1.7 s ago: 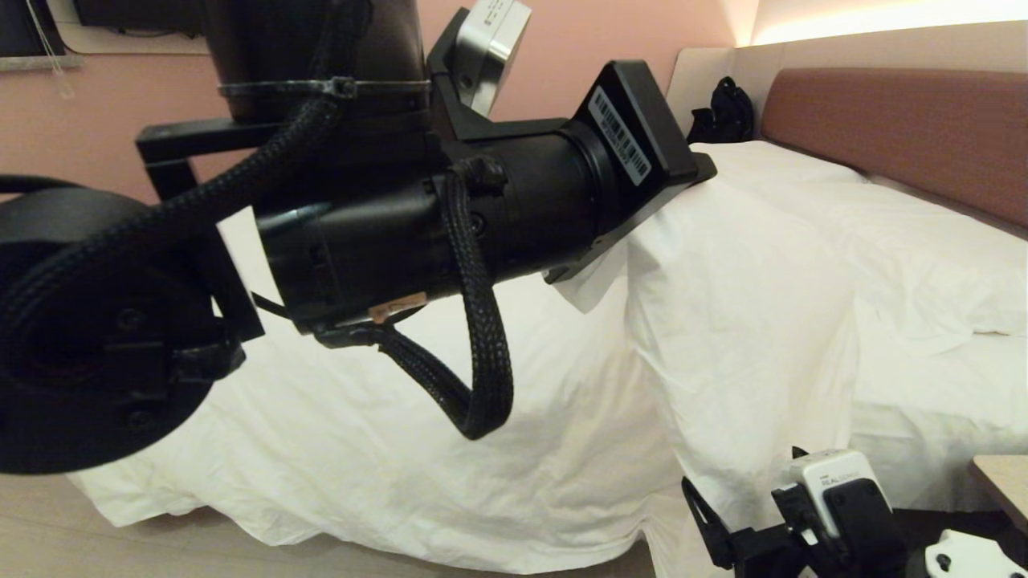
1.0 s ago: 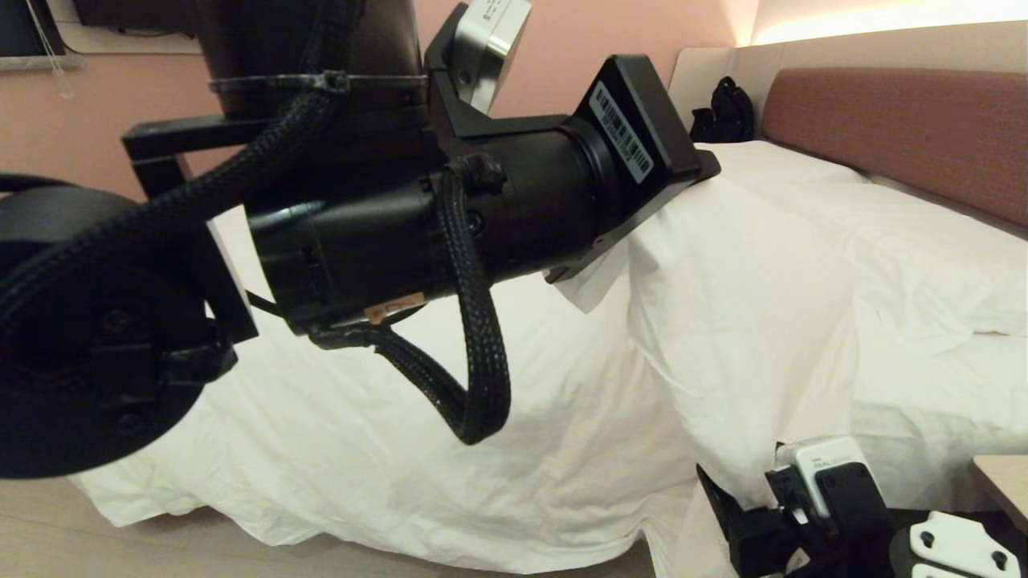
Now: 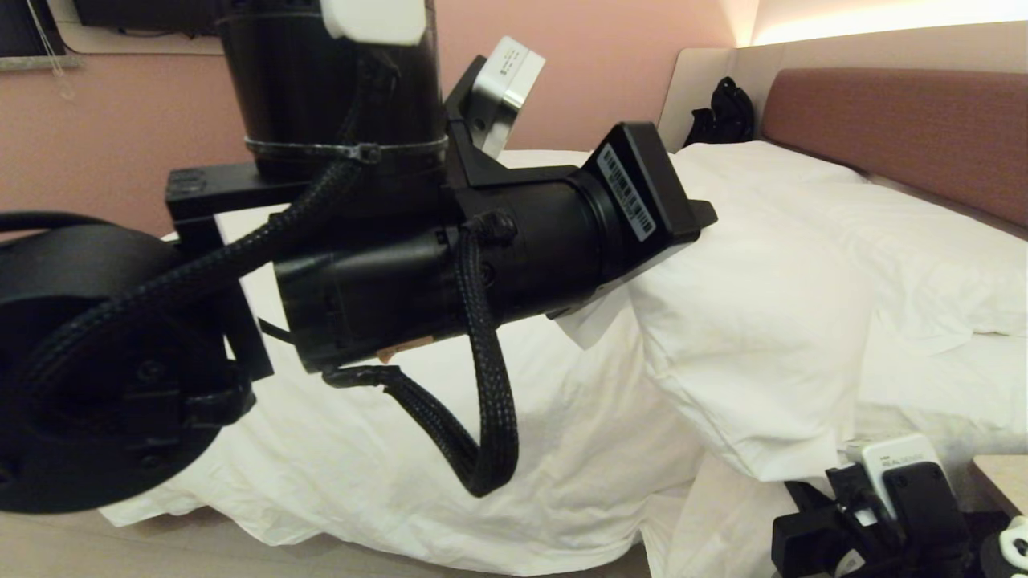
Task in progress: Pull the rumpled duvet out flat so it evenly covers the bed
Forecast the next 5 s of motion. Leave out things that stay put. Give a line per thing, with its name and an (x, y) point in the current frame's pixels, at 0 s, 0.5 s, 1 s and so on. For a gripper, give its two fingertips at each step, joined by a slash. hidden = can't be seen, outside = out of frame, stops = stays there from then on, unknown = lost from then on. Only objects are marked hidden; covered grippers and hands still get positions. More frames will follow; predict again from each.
white duvet: (485, 342) (492, 343) (503, 344) (515, 344) stops
left gripper: (715, 212)/(705, 214) (704, 251)/(694, 251) (702, 331)/(692, 329) (703, 431)/(694, 427) (731, 514)/(722, 508) outside outside outside outside outside outside
right gripper: (784, 478)/(795, 474) (875, 477)/(887, 472) outside outside outside outside outside outside outside outside outside

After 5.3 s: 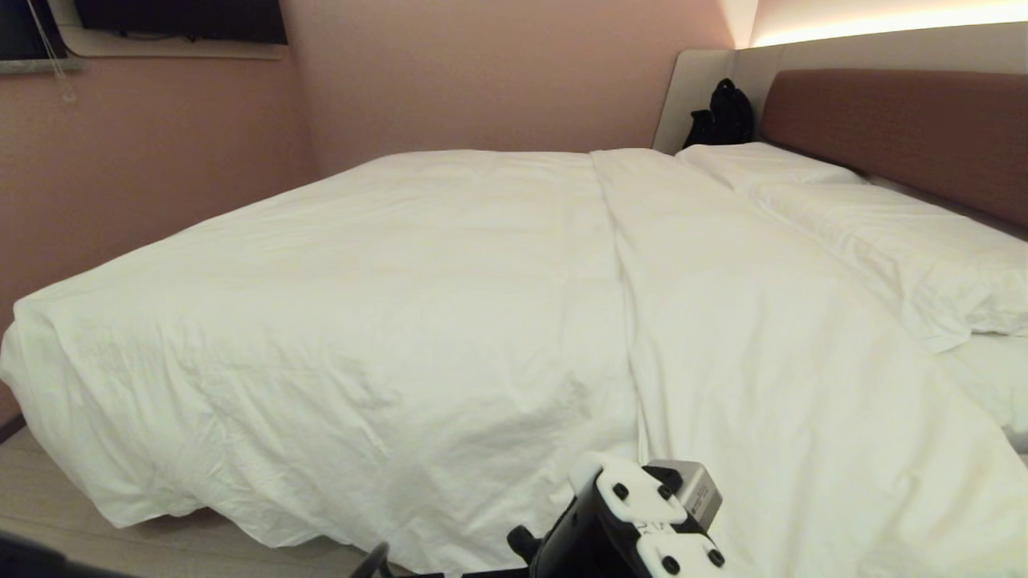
left gripper: outside outside outside (765, 575)/(694, 536) (678, 434)/(604, 418) (582, 387)/(514, 384) (452, 369)/(386, 370) (258, 335)/(193, 341) (141, 315)/(77, 324) outside outside

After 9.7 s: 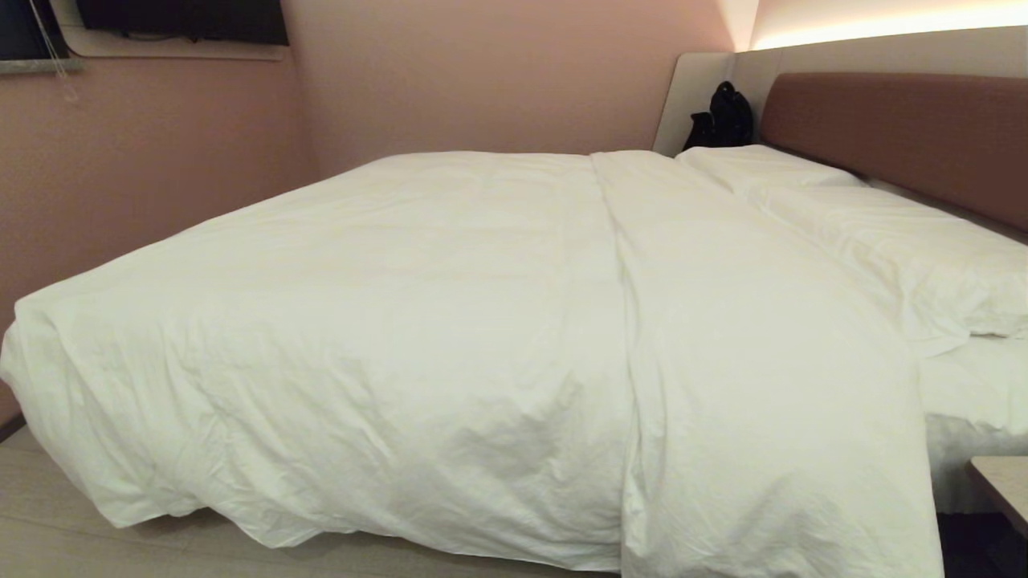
white duvet: (501, 350) (501, 350) (501, 350) (501, 350) (510, 350) (541, 350) (580, 350) (610, 350) (636, 348) (660, 347) (684, 345)

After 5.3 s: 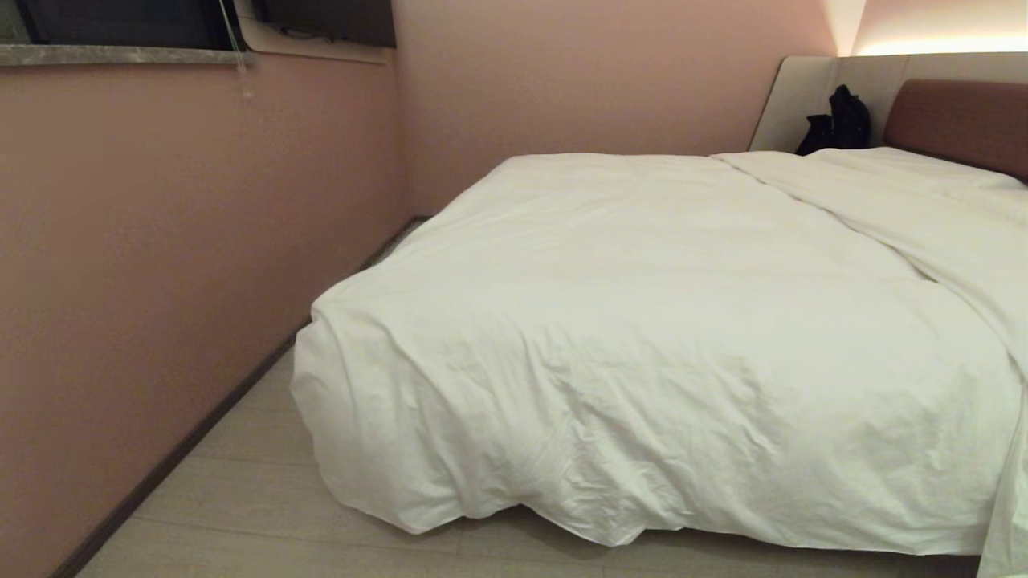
white duvet: (699, 344) (720, 342) (739, 340) (759, 337) (775, 335) (789, 333) (794, 332) (794, 332) (791, 321) (785, 305) (784, 302)

